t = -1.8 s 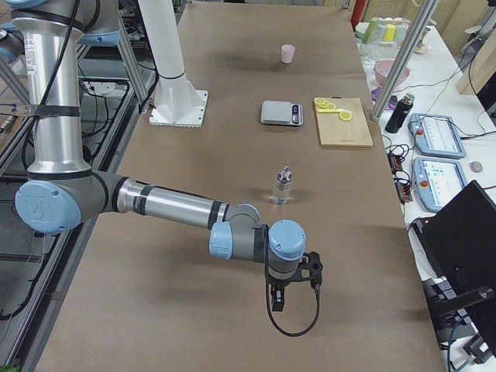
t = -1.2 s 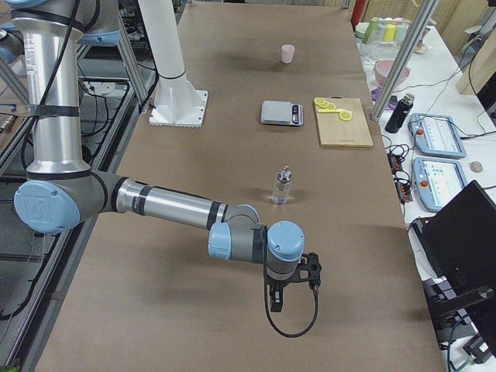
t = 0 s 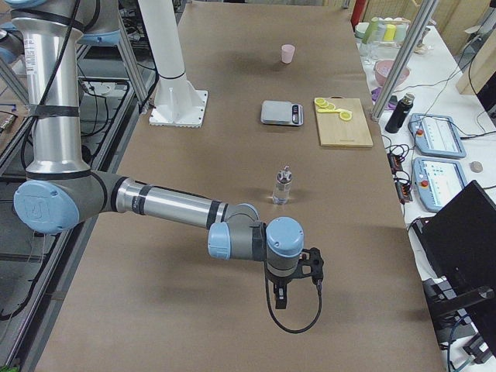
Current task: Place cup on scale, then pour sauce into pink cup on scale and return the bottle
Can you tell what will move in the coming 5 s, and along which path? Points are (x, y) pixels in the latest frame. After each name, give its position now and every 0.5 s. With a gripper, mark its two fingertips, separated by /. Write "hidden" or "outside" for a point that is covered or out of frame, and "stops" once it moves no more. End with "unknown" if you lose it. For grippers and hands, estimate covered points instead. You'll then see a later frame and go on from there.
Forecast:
robot's left gripper: outside/(288, 1) (289, 5)/(291, 12) (289, 18)/(290, 25) (287, 27)/(288, 34) (288, 34)/(289, 41) (288, 38)/(290, 45) (287, 45)/(288, 51) (286, 48)/(287, 52) (287, 50)/(287, 51) (289, 49)/(289, 49) (286, 55)/(287, 55)
robot's right gripper: (278, 272)/(279, 302) (278, 273)/(280, 303) (277, 273)/(279, 303) (266, 269)/(266, 299) (262, 268)/(262, 297) (265, 264)/(268, 294) (258, 261)/(263, 289) (256, 254)/(261, 281) (260, 244)/(265, 270) (263, 230)/(268, 256) (265, 224)/(270, 250)

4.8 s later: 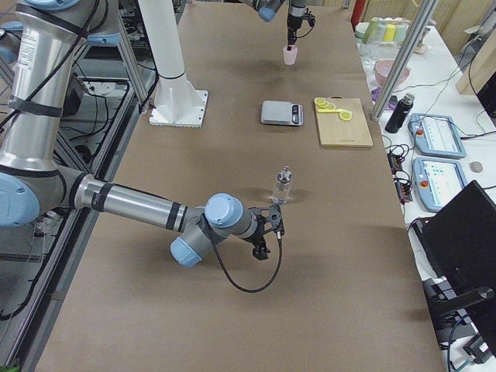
pink cup: (290, 55) (285, 66) (280, 77) (279, 85) (277, 92) (277, 94) stops
robot's left gripper: (289, 51)/(289, 52) (282, 63)/(282, 63) (279, 73)/(279, 73) (277, 83)/(278, 83) (276, 88)/(276, 88) (276, 92)/(276, 92) (274, 92)/(275, 95) (274, 85)/(278, 95) (277, 78)/(281, 87) (278, 71)/(282, 79) (278, 71)/(281, 79)
robot's right gripper: (264, 226)/(268, 252) (269, 214)/(274, 238) (269, 204)/(276, 226) (266, 195)/(274, 216) (271, 186)/(280, 206) (273, 184)/(284, 203) (274, 181)/(285, 199) (277, 180)/(288, 198) (279, 177)/(290, 195) (281, 178)/(292, 195) (283, 178)/(292, 193)

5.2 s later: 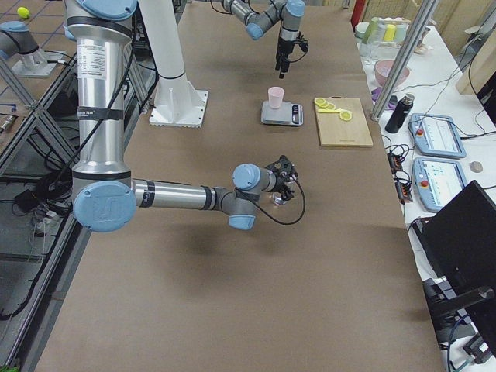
clear glass sauce bottle: (284, 187) (282, 185) (281, 183) (284, 181) (289, 176) (298, 166) (300, 152) (300, 140) (297, 131) (291, 125) (285, 119)
robot's left gripper: (278, 72)/(281, 79) (277, 72)/(281, 79) (277, 69)/(280, 76) (283, 56)/(286, 63) (286, 48)/(288, 55) (290, 36)/(291, 43) (293, 20)/(292, 28) (295, 5)/(294, 13) outside/(290, 4) outside/(282, 1) outside/(276, 3)
robot's right gripper: (283, 178)/(293, 193) (282, 175)/(292, 190) (282, 176)/(290, 189) (282, 176)/(290, 189) (287, 170)/(296, 181) (296, 160)/(306, 170) (299, 146)/(310, 154) (301, 132)/(311, 140) (296, 124)/(306, 131) (288, 120)/(299, 125) (282, 114)/(293, 118)

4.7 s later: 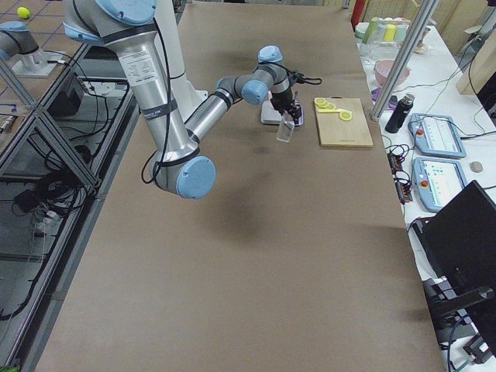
clear glass sauce bottle: (288, 122) (283, 117) (278, 112) (277, 112) (275, 112) (274, 112) (273, 112) (271, 113) stops
robot's right gripper: (285, 119)/(296, 124) (280, 111)/(291, 114) (276, 108)/(287, 111) (273, 109)/(284, 112) (274, 110)/(285, 111) (273, 110)/(284, 112) (272, 112)/(282, 113) (271, 113)/(281, 113) (269, 114)/(280, 114) stops

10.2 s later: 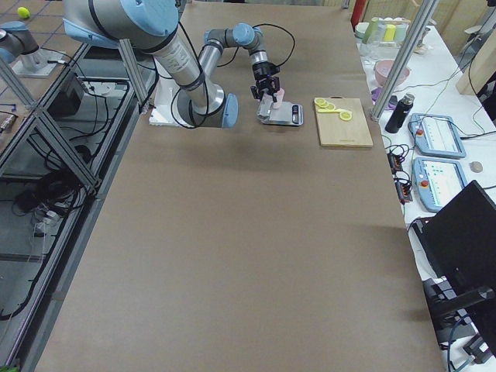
clear glass sauce bottle: (265, 105) (269, 107) (274, 108) (281, 110) (291, 112) (296, 117) (297, 124) (299, 132) (301, 153) (301, 159) (300, 166)
robot's right gripper: (264, 108)/(275, 104) (265, 107)/(276, 103) (270, 107)/(281, 104) (280, 112)/(291, 110) (289, 113)/(301, 111) (292, 116)/(304, 116) (293, 124)/(305, 125) (296, 130)/(308, 132) (300, 150)/(311, 154) (298, 160)/(309, 167) (299, 164)/(310, 172)

